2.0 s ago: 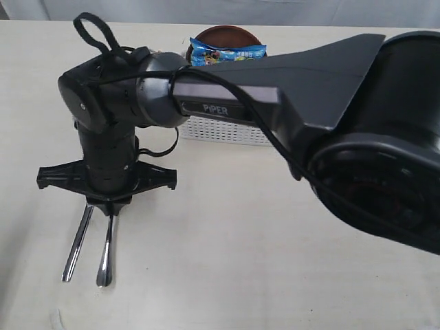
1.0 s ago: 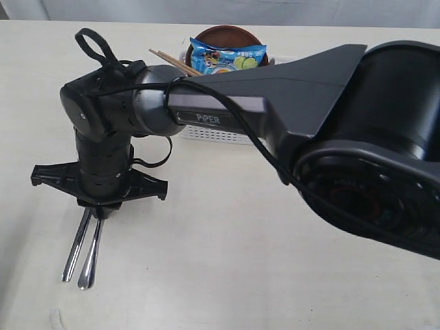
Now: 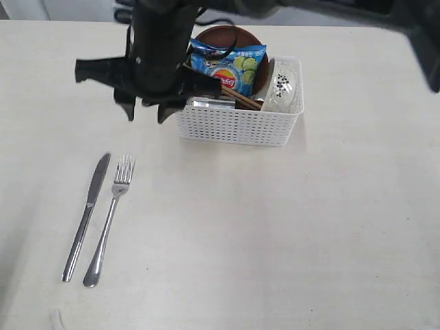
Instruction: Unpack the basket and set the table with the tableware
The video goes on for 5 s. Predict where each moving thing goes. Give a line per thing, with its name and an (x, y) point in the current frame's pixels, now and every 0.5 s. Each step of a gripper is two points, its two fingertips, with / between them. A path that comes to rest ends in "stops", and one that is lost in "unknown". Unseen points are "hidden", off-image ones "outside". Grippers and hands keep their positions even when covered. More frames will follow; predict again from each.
wooden chopstick: (205, 79) (205, 79) (205, 79) (205, 80) (205, 82) (205, 82) (205, 82) (205, 82) (221, 70) (242, 56) (262, 41)
wooden chopstick: (210, 79) (210, 79) (210, 79) (211, 80) (211, 81) (211, 81) (211, 81) (211, 81) (225, 68) (243, 51) (261, 35)
white ceramic bowl: (277, 88) (277, 88) (277, 88) (278, 89) (278, 91) (278, 90) (277, 89) (276, 89) (276, 91) (276, 95) (276, 98)
robot's right gripper: (131, 116)/(161, 119) (233, 60)/(260, 50) (270, 69)/(296, 65) (277, 86)/(304, 82) (274, 97)/(300, 93) (269, 84)/(295, 77) (190, 69)/(211, 57) (193, 91)/(209, 75) (195, 90)/(204, 80) (199, 73)/(202, 70) (227, 4)/(231, 0)

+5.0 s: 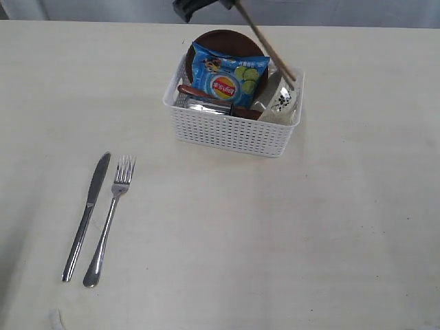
white plastic basket: (234, 109) (234, 109) (234, 109) (234, 109) (234, 109) (234, 109) (234, 109) (234, 109) (236, 108) (247, 107) (249, 111)
wooden chopstick: (262, 41) (327, 56) (380, 144) (366, 159) (292, 154) (295, 155) (296, 155) stops
wooden chopstick: (261, 35) (329, 50) (383, 140) (367, 153) (368, 147) stops
dark wooden spoon: (223, 104) (223, 104) (223, 104) (223, 104) (223, 104) (223, 104) (223, 104) (223, 104) (225, 104) (235, 104) (240, 103)
white ceramic bowl: (276, 98) (276, 98) (276, 98) (276, 98) (276, 98) (276, 98) (276, 98) (276, 98) (278, 98) (286, 96) (288, 102)
blue chip bag: (227, 77) (227, 77) (227, 77) (227, 77) (227, 77) (227, 77) (227, 77) (227, 77) (230, 79) (236, 80) (240, 82)
brown round plate: (226, 65) (226, 65) (226, 65) (226, 65) (226, 65) (226, 65) (226, 65) (226, 65) (228, 66) (235, 67) (240, 70)
shiny steel cup: (208, 111) (208, 111) (208, 111) (208, 111) (208, 111) (208, 111) (208, 111) (210, 112) (219, 114) (230, 115) (234, 116)
robot's right gripper: (227, 4)/(231, 0) outside (374, 105)/(378, 105) (356, 125)/(360, 125) (341, 132)/(363, 130) (334, 110)/(357, 109) (214, 60)/(234, 58) (192, 101)/(213, 92) (199, 105)/(220, 96) (199, 111)/(218, 102) (207, 103)/(220, 95)

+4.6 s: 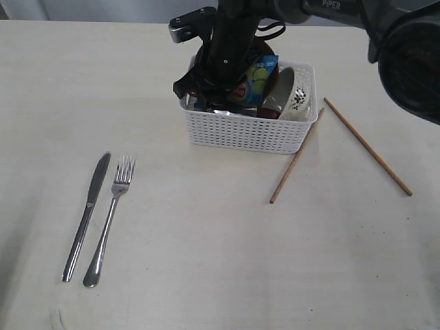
white plastic basket: (249, 107) (249, 112) (249, 117) (250, 121) stops
dark wooden spoon: (237, 105) (240, 103) (244, 102) (248, 99) (256, 94) (269, 51) (349, 74) (412, 126) (395, 141) stops
white ceramic bowl: (288, 96) (288, 104) (289, 113) (290, 118) stops
blue chip bag: (238, 80) (241, 83) (243, 86) stops
brown round plate: (236, 67) (241, 70) (245, 73) (249, 75) stops
shiny steel cup: (232, 115) (234, 116) (236, 117) (239, 119) (243, 121) stops
robot's right gripper: (200, 110)/(219, 101) (210, 97)/(222, 90) (218, 75)/(224, 71) (233, 92)/(238, 88) (232, 77)/(237, 73) (240, 23)/(246, 18) (326, 15)/(333, 11) (389, 104)/(396, 101) (370, 121)/(379, 118) (356, 101)/(380, 94) (278, 85)/(297, 83)

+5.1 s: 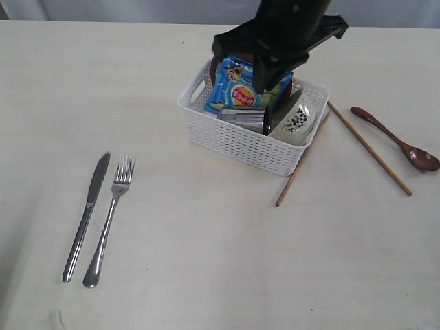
white plastic basket: (253, 121) (261, 111) (269, 103) (271, 101) (274, 99) (274, 99) (274, 99) (273, 102) (272, 106) stops
wooden chopstick: (303, 159) (308, 160) (312, 162) stops
white ceramic bowl: (293, 119) hidden hidden hidden (308, 85) (308, 86) (309, 86) (307, 79) (306, 69) (298, 36) (238, 102)
brown round plate: (252, 74) (251, 69) (250, 65) (251, 64) (251, 63) (251, 63) (251, 63) (246, 67) (241, 72) stops
shiny steel cup: (244, 121) (253, 113) (260, 105) (264, 103) (266, 102) (266, 102) (266, 102) (262, 107) (258, 113) (280, 107) (283, 107)
robot's right gripper: (257, 89)/(266, 87) (275, 157)/(275, 157) (313, 124)/(313, 124) (325, 92)/(325, 92) (298, 75)/(327, 62) (297, 76)/(321, 64) (303, 85)/(327, 74) (319, 80)/(322, 78) (334, 43)/(337, 41) (330, 14)/(334, 12) (268, 97)/(272, 97)

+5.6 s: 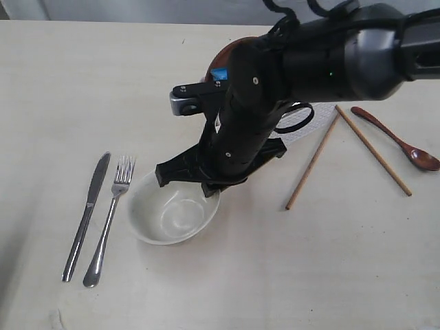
dark wooden spoon: (399, 141) (399, 141) (399, 141) (399, 141) (399, 141) (399, 141) (399, 141) (401, 138) (410, 125) (419, 112) (344, 58)
white ceramic bowl: (175, 206) (177, 214) (180, 221) (184, 221) (187, 221) stops
robot's right gripper: (208, 190)/(212, 189) (210, 197)/(213, 196) (214, 205)/(218, 203) (213, 207)/(238, 196) (257, 153)/(285, 141) (376, 119)/(407, 115) (373, 124)/(396, 117) (370, 124)/(391, 114) (379, 133)/(386, 130) (398, 97)/(407, 95) (335, 4)/(344, 3)

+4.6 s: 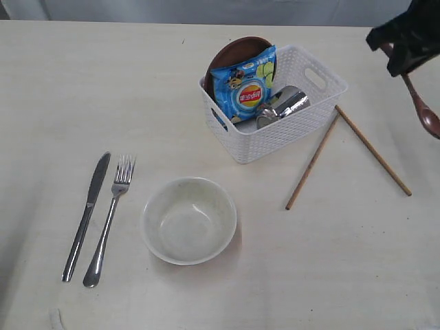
wooden chopstick: (312, 162) (312, 162) (312, 162) (312, 162) (312, 162) (312, 162) (312, 162) (312, 162) (314, 163) (317, 166) (343, 165)
dark wooden spoon: (415, 96) (327, 48) (194, 115) (164, 175) (170, 195) (168, 204) (169, 206) stops
robot's right gripper: (392, 72)/(401, 70) (303, 9)/(312, 7) (174, 95)/(183, 89) (142, 161)/(149, 153) (149, 185)/(155, 176) (142, 194)/(158, 169) (197, 170)/(218, 150) (318, 157)/(345, 161) (301, 167)/(324, 176) (318, 177)/(322, 178) (343, 174)/(347, 175)

